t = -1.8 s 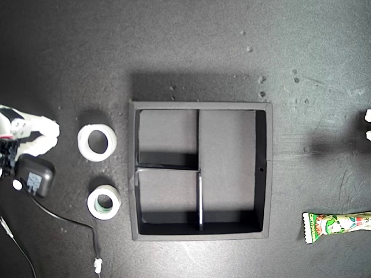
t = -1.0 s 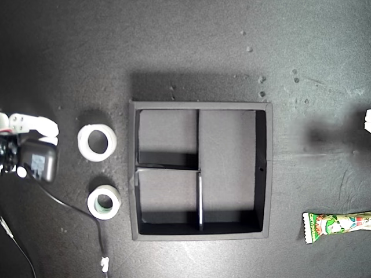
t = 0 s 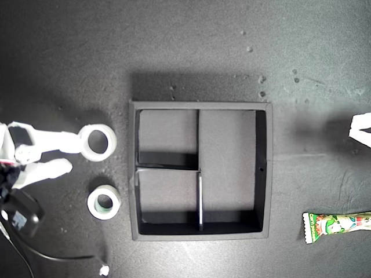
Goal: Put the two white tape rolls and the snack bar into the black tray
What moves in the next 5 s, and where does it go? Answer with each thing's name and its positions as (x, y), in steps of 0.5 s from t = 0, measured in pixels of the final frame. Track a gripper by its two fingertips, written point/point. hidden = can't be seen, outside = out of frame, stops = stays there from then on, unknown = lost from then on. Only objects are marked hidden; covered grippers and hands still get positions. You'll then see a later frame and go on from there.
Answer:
larger white tape roll: (97, 142) (97, 142) (95, 141) (95, 138) (123, 141) (152, 144) hidden hidden hidden (165, 147) (165, 147)
green wrapped snack bar: (357, 222) (357, 222) (357, 222) (357, 222) (357, 222) (357, 222) (357, 222) (357, 222) (358, 215) (348, 194) (310, 157)
robot's left gripper: (77, 166)/(82, 155) (82, 164)/(89, 152) (85, 160)/(93, 148) (87, 148)/(89, 145) (104, 153)/(105, 150) (146, 161)/(148, 158) (161, 159)/(164, 154) (168, 160)/(173, 151) (135, 202)/(142, 194) (78, 199)/(83, 190) (77, 212)/(82, 205)
robot's right gripper: (349, 133)/(349, 132) (347, 138)/(348, 133) (347, 139)/(347, 137) (348, 139)/(349, 124) (366, 152)/(367, 119) (353, 205)/(347, 170) (370, 236)/(367, 200) (361, 238)/(359, 209) (361, 218)/(361, 215) (345, 205)/(345, 203) (313, 157)/(312, 156)

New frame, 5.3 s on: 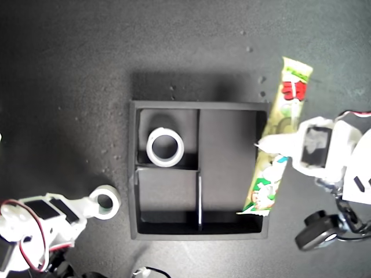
smaller white tape roll: (104, 202) (103, 202) (101, 202) (94, 200) (130, 207) (169, 214) (162, 210) stops
green wrapped snack bar: (277, 139) (265, 144) (250, 149) (225, 159) (220, 159) stops
robot's left gripper: (86, 220)/(91, 212) (96, 223)/(102, 215) (97, 214)/(103, 206) (92, 208)/(94, 205) (121, 219)/(123, 216) (160, 229)/(163, 226) (154, 226)/(162, 216) (98, 184)/(100, 181) (74, 157)/(75, 155) (68, 154)/(68, 154) (71, 155)/(71, 155)
robot's right gripper: (270, 148)/(269, 147) (254, 152)/(253, 151) (245, 158)/(244, 157) (245, 162)/(230, 161) (264, 144)/(259, 141) (294, 158)/(293, 158) (316, 186)/(316, 186) outside outside (370, 140)/(370, 140) (363, 136)/(363, 136)

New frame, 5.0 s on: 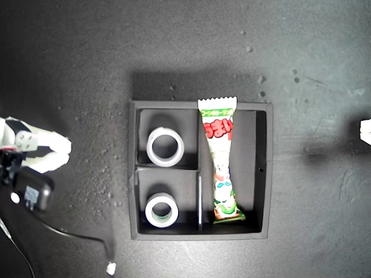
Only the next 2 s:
robot's left gripper: (71, 155)/(71, 155) (67, 153)/(67, 153) (53, 147)/(53, 146) (52, 141)/(52, 141) (52, 141)/(52, 141)
robot's right gripper: (363, 136)/(363, 136) (368, 134)/(368, 134) outside stops

